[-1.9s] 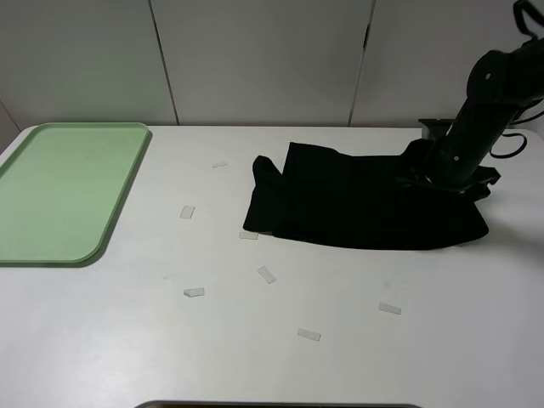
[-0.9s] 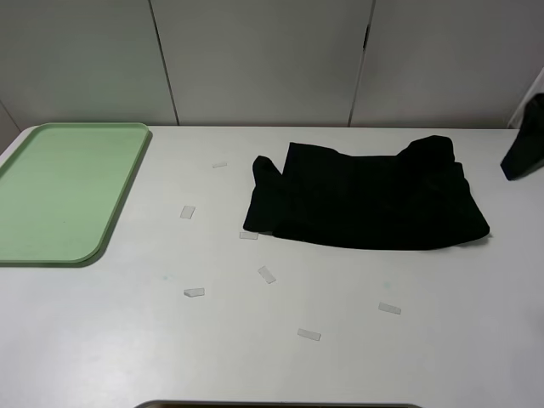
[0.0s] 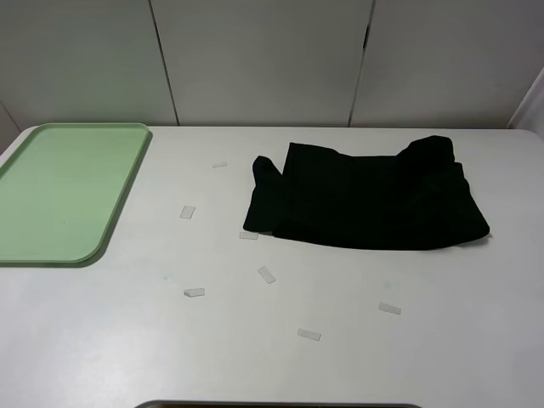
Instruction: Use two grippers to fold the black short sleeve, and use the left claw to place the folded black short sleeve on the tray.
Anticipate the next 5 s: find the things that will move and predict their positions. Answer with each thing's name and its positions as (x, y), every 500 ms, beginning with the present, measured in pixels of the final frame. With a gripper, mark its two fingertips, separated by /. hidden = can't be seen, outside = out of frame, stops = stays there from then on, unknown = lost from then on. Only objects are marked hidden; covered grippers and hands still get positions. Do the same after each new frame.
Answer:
left gripper: outside outside outside outside outside outside outside outside (16, 160)/(74, 138) (147, 172)/(211, 158) (224, 200)/(277, 186)

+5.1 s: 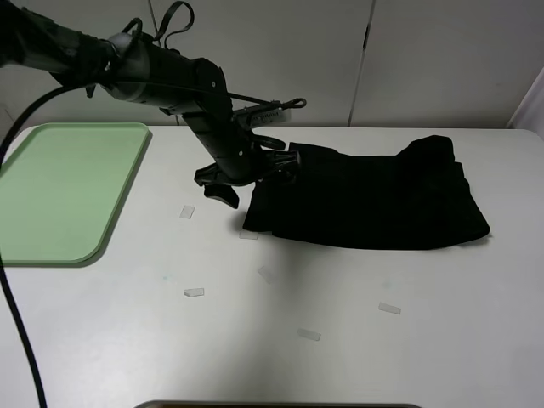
black short-sleeve shirt: (367, 198) (371, 198) (375, 198) (378, 199) (344, 201) (284, 202) (269, 205) (265, 208) (277, 209) (295, 211) (297, 210)
left gripper: (236, 207)/(287, 191) (258, 207)/(291, 196) (277, 207)/(294, 201) (286, 206)/(294, 203) (248, 181)/(257, 178) (193, 154)/(203, 153) (191, 150)/(203, 149) (204, 151)/(218, 150) (263, 178)/(276, 179) (309, 199)/(321, 201) (311, 170)/(344, 180)

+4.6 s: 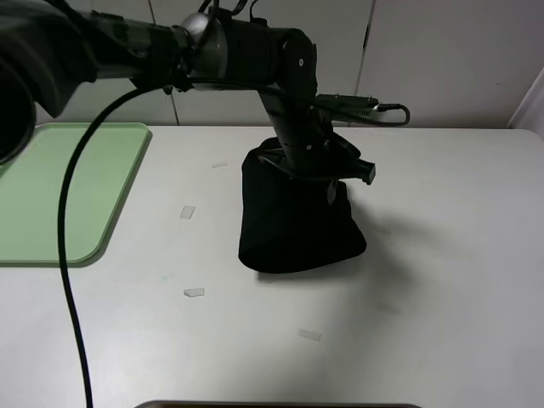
left gripper: (314, 201)/(326, 204) (310, 166)/(347, 177) (306, 130)/(367, 150) (303, 140)/(366, 163) (300, 164)/(359, 190) (298, 189)/(352, 216) (301, 192)/(351, 220) (304, 194)/(350, 223) (291, 136)/(345, 165) (273, 150)/(333, 168) (254, 169)/(314, 178)

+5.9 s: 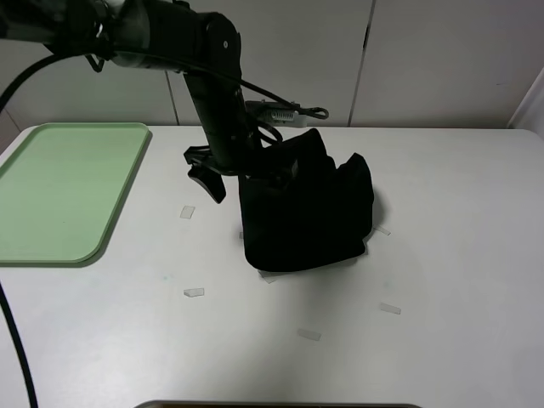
black short-sleeve shirt: (304, 206) (306, 206) (313, 211) (312, 213) (287, 213) (212, 208) (133, 194) (83, 178) (58, 166) (57, 171) (55, 174)
left gripper: (220, 202)/(280, 197) (237, 213)/(294, 212) (251, 229)/(299, 223) (262, 227)/(289, 223) (247, 216)/(259, 215) (174, 189)/(185, 191) (91, 169)/(102, 171) (32, 158)/(43, 159) (0, 153)/(14, 155) (0, 153)/(28, 155) (0, 144)/(41, 145)

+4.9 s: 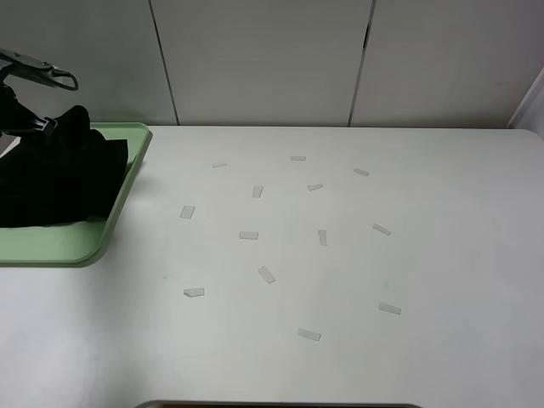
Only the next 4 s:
left gripper: (0, 153)/(38, 155) (0, 122)/(35, 120) (0, 110)/(21, 103) outside outside outside outside outside outside

